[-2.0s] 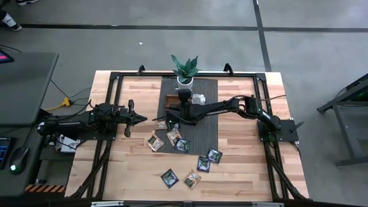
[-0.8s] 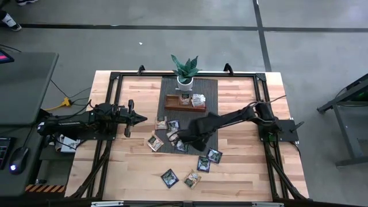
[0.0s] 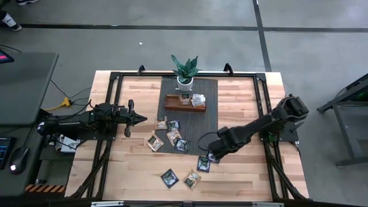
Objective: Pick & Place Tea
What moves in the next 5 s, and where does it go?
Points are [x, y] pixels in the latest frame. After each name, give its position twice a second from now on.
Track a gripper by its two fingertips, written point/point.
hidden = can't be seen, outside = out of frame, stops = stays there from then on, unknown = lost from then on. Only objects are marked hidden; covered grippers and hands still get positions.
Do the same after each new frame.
robot's right gripper: [227, 149]/[233, 145] [224, 157]/[230, 154] [219, 155]/[225, 149] [218, 156]/[223, 149] [218, 159]/[223, 152] [217, 161]/[221, 154] [217, 163]/[221, 156] [217, 162]/[221, 156] [219, 160]/[222, 156] [220, 159]/[222, 156] [221, 157]/[221, 157]

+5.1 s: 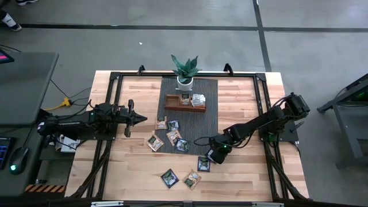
robot's left gripper: [147, 119]/[147, 119] [147, 119]/[147, 119] [147, 119]/[147, 119] [147, 119]/[147, 119] [147, 119]/[147, 119] [147, 119]/[147, 119] [147, 119]/[147, 119] [146, 117]/[146, 117] [146, 116]/[146, 116] [149, 115]/[148, 122] [157, 120]/[155, 129]
robot's right gripper: [221, 157]/[221, 157] [221, 153]/[221, 153] [220, 146]/[220, 146] [214, 145]/[214, 145] [208, 145]/[208, 145] [204, 144]/[204, 144] stops

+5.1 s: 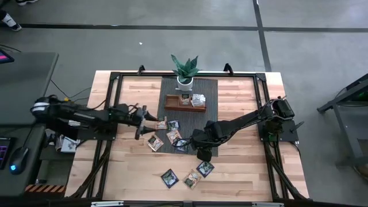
dark blue tea packet: hidden hidden hidden hidden hidden hidden hidden hidden hidden [203, 132] [193, 120]
robot's left gripper: [159, 121]/[157, 130] [176, 130]/[172, 139] [188, 136]/[183, 145] [197, 136]/[193, 144] [203, 135]/[199, 144] [203, 139]/[199, 148] [207, 140]/[203, 149] [205, 144]/[203, 146] [203, 145]/[203, 145] [204, 140]/[204, 140] [190, 114]/[190, 114]
robot's right gripper: [204, 144]/[204, 144] [204, 144]/[204, 144] [204, 144]/[204, 144] [204, 144]/[204, 144] [203, 144]/[203, 144] [203, 144]/[203, 144] [202, 144]/[202, 144] [202, 143]/[202, 143] [202, 144]/[202, 144] [208, 138]/[210, 132] [209, 137]/[212, 131]

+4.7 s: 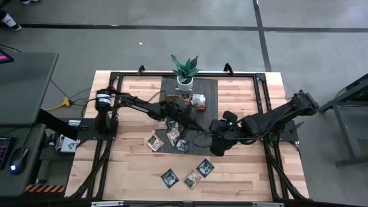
dark blue tea packet: [203, 132] [186, 112] [174, 99] [172, 95] [173, 95] [173, 95] [173, 96] stops
robot's left gripper: [203, 130]/[203, 130] [181, 105]/[181, 105] [170, 97]/[170, 97] [168, 94]/[168, 94] [170, 93]/[170, 93] [171, 93]/[171, 93] [170, 95]/[170, 95] [170, 93]/[170, 95] [171, 94]/[171, 98] [172, 103]/[172, 103] [176, 129]/[176, 129]
robot's right gripper: [210, 136]/[213, 129] [208, 138]/[210, 132] [205, 138]/[208, 132] [204, 139]/[207, 132] [204, 139]/[206, 133] [203, 139]/[206, 133] [203, 139]/[206, 133] [203, 139]/[206, 133] [203, 140]/[206, 134] [204, 141]/[206, 136] [208, 148]/[210, 143]

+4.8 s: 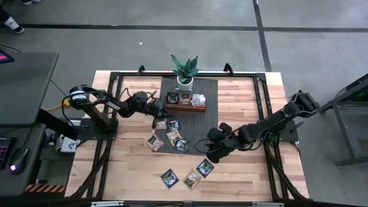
robot's left gripper: [174, 116]/[174, 116] [180, 146]/[180, 146] [188, 160]/[188, 160] [199, 169]/[199, 169] stops
robot's right gripper: [206, 146]/[208, 141] [213, 152]/[215, 148] [215, 155]/[218, 151] [216, 155]/[219, 152] [216, 154]/[218, 150] [215, 154]/[218, 150] [215, 154]/[218, 150] [215, 154]/[218, 150] [214, 159]/[217, 155] [214, 165]/[219, 160] [212, 165]/[218, 160]

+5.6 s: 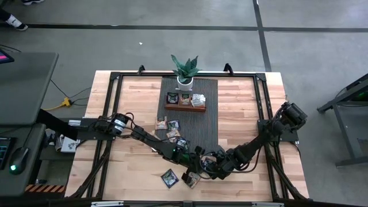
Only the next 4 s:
dark blue tea packet: [207, 164] [207, 164] [206, 164] [204, 162] [203, 155] [196, 143] [184, 138] [180, 134] [177, 132]
robot's left gripper: [201, 168]/[201, 168] [201, 168]/[201, 168] [200, 167]/[200, 167] [192, 157]/[191, 157] [182, 147]/[182, 147] [174, 138]/[174, 138] [177, 129]/[176, 135] stops
robot's right gripper: [210, 169]/[216, 164] [211, 165]/[213, 164] [212, 165]/[212, 165] [212, 163]/[212, 163] [209, 155]/[209, 155] [200, 140]/[200, 140] [191, 137]/[191, 137] [185, 135]/[185, 135] [183, 133]/[183, 133]

